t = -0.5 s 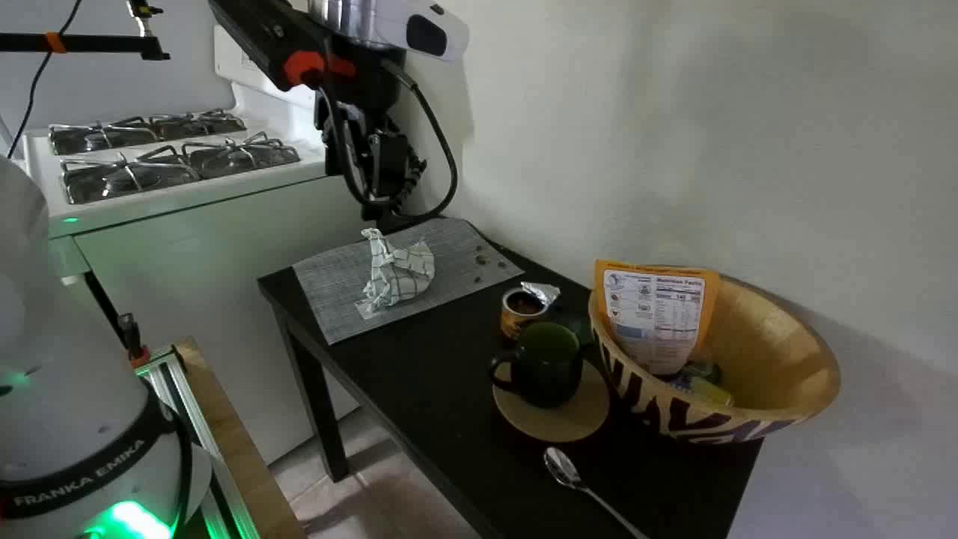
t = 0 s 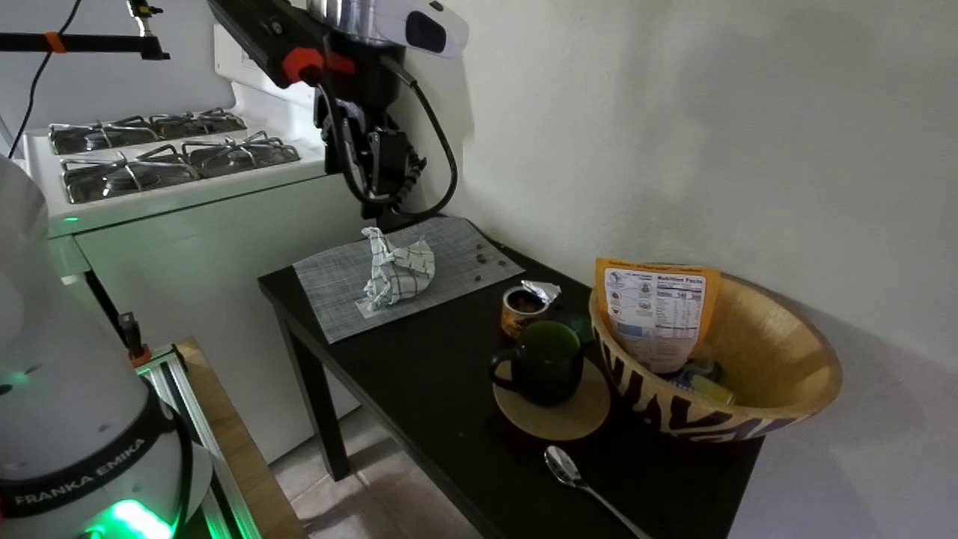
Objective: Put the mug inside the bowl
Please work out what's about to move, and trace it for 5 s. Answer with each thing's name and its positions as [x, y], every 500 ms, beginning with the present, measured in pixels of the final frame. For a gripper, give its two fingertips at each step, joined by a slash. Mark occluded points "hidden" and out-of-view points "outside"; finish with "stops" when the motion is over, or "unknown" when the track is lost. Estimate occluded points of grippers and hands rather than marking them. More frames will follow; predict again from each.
dark green mug: [543, 364] [543, 364] [543, 364] [543, 364] [543, 364] [543, 363] [543, 361] [535, 352] [507, 315] [501, 274] [522, 208]
gripper: [373, 218]/[338, 178] [465, 240]/[432, 202] [499, 336]/[478, 294] [492, 378]/[476, 333] [510, 382]/[492, 340] [520, 379]/[506, 351] [515, 369]/[510, 360] [515, 336]/[514, 335] [494, 300]/[494, 300] [494, 247]/[494, 246] [511, 149]/[511, 149]

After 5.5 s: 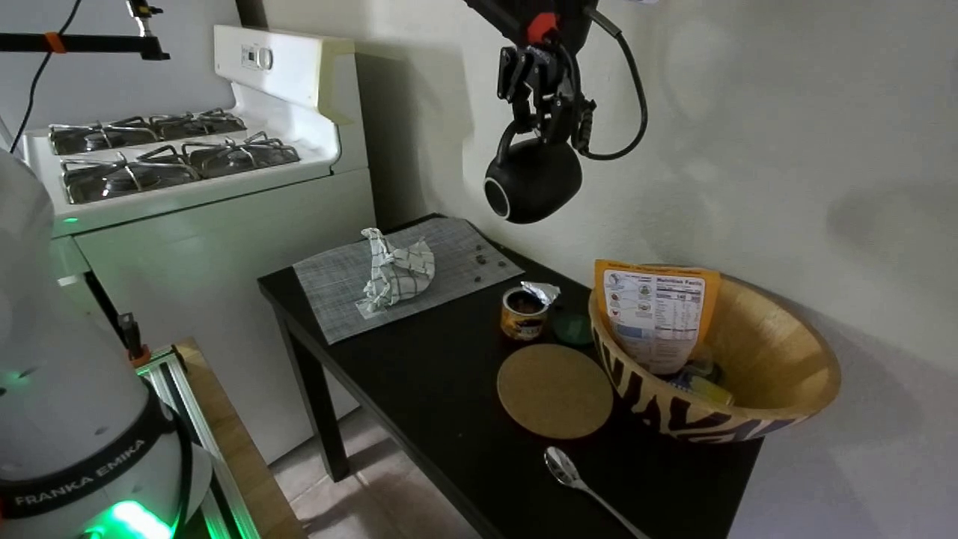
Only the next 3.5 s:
dark green mug: [533, 178] [582, 201] [654, 213] [706, 285] [719, 334] [729, 358] stops
orange snack pouch: [656, 316] [656, 316] [656, 316] [654, 320] [642, 328] [633, 330] [636, 325] [639, 319]
gripper: [523, 144]/[523, 144] [575, 170]/[574, 170] [648, 181]/[648, 181] [699, 248]/[699, 248] [713, 313]/[713, 312] [726, 319]/[721, 301] [740, 239]/[713, 203] [650, 148]/[607, 120]

